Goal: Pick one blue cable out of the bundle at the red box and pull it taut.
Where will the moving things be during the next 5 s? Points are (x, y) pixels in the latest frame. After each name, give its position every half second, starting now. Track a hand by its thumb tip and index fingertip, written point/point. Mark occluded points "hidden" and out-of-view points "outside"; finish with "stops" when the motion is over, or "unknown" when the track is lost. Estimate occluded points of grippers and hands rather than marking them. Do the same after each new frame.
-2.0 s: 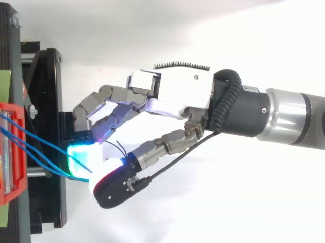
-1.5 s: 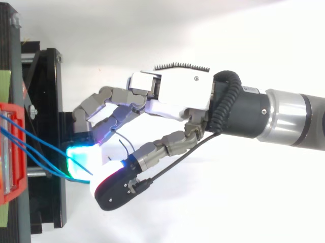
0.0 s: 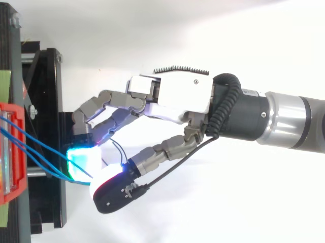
blue cable: (62, 175) (62, 174) (62, 174) (63, 176) (63, 176) (62, 175) (61, 175) (60, 172) (59, 170) stops
five-fingered robot hand: (95, 196)/(84, 178) (95, 196)/(84, 177) (95, 196)/(84, 176) (99, 200)/(85, 179) (97, 199)/(85, 179) (94, 194)/(85, 178) (93, 189)/(82, 177) (94, 181)/(81, 175) (98, 184)/(79, 173) (100, 177)/(79, 161) (96, 183)/(76, 161)

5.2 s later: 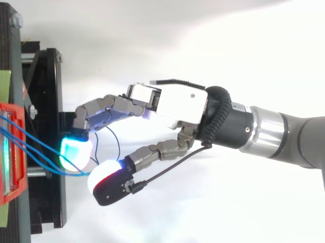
blue cable: (67, 160) (68, 159) (70, 158) (71, 156) (72, 155) (72, 155) (68, 148) (67, 146) (68, 151) (69, 155) (70, 156)
blue cable: (58, 169) (59, 168) (61, 168) (62, 166) (62, 166) (62, 164) (60, 160) stops
blue cable: (54, 171) (55, 170) (56, 170) (56, 168) (57, 168) (57, 167) (55, 163) stops
five-fingered robot hand: (93, 190)/(74, 167) (97, 195)/(78, 172) (101, 200)/(82, 177) (100, 195)/(85, 175) (98, 188)/(86, 171) (97, 184)/(86, 169) (93, 179)/(81, 169) (92, 174)/(77, 167) (94, 172)/(77, 164) (97, 170)/(77, 160) (97, 174)/(77, 164)

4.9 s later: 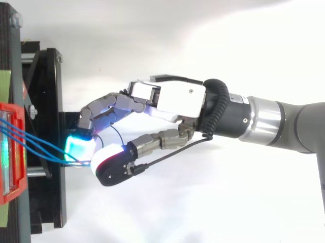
blue cable: (69, 155) (72, 156) (72, 155) (71, 151) (74, 153) (84, 152) (84, 151) (84, 151) (85, 150) stops
blue cable: (59, 160) (61, 161) (62, 161) (62, 160) (64, 159) (74, 162) stops
blue cable: (54, 160) (56, 161) (57, 161) (57, 160) (58, 160) (67, 161) (67, 161) (68, 162) (69, 161) (71, 161) (68, 161)
five-fingered robot hand: (96, 170)/(77, 162) (100, 191)/(78, 171) (95, 183)/(81, 174) (96, 181)/(81, 173) (102, 188)/(84, 173) (115, 195)/(96, 172) (112, 192)/(96, 172) (114, 190)/(97, 173) (114, 193)/(98, 172) (113, 190)/(100, 172) (111, 196)/(99, 173)

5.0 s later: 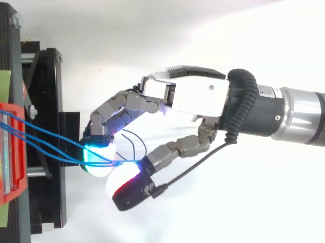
blue cable: (85, 148) (86, 150) (89, 149) (90, 147) (92, 141) (94, 137) (95, 136) (97, 136) (98, 136) (100, 133) (104, 132)
blue cable: (76, 160) (76, 161) (79, 161) (80, 159) (82, 153) (85, 148) (87, 148) (88, 148) (88, 147) (91, 145) (95, 144)
blue cable: (68, 161) (69, 162) (72, 162) (72, 160) (76, 155) (79, 151) (80, 151) (82, 151) (83, 151) (86, 150) (89, 149)
five-fingered robot hand: (111, 196)/(99, 173) (106, 184)/(95, 171) (118, 191)/(99, 169) (114, 187)/(100, 167) (115, 172)/(105, 159) (123, 165)/(112, 153) (127, 166)/(116, 152) (131, 166)/(119, 151) (132, 164)/(120, 149) (139, 164)/(126, 149) (144, 167)/(133, 150)

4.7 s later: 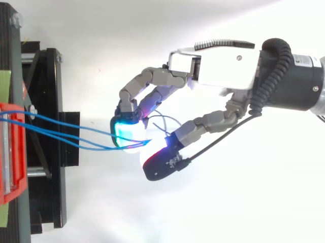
blue cable: (102, 132) (105, 132) (106, 129) (105, 127) (105, 128) (105, 127) (106, 126) (107, 125) (107, 125) (106, 126) (104, 127)
blue cable: (93, 144) (96, 145) (98, 144) (97, 142) (98, 144) (97, 144) (98, 141) (99, 140) (99, 140) (98, 142) (96, 146)
blue cable: (88, 149) (90, 149) (92, 147) (91, 145) (92, 147) (91, 147) (92, 145) (93, 144) (94, 144) (93, 144) (90, 144)
five-fingered robot hand: (144, 166)/(131, 149) (145, 168)/(135, 150) (149, 169)/(138, 150) (145, 165)/(136, 147) (143, 163)/(136, 146) (149, 164)/(136, 147) (149, 164)/(138, 146) (146, 162)/(139, 144) (143, 160)/(139, 144) (144, 162)/(137, 145) (146, 169)/(134, 147)

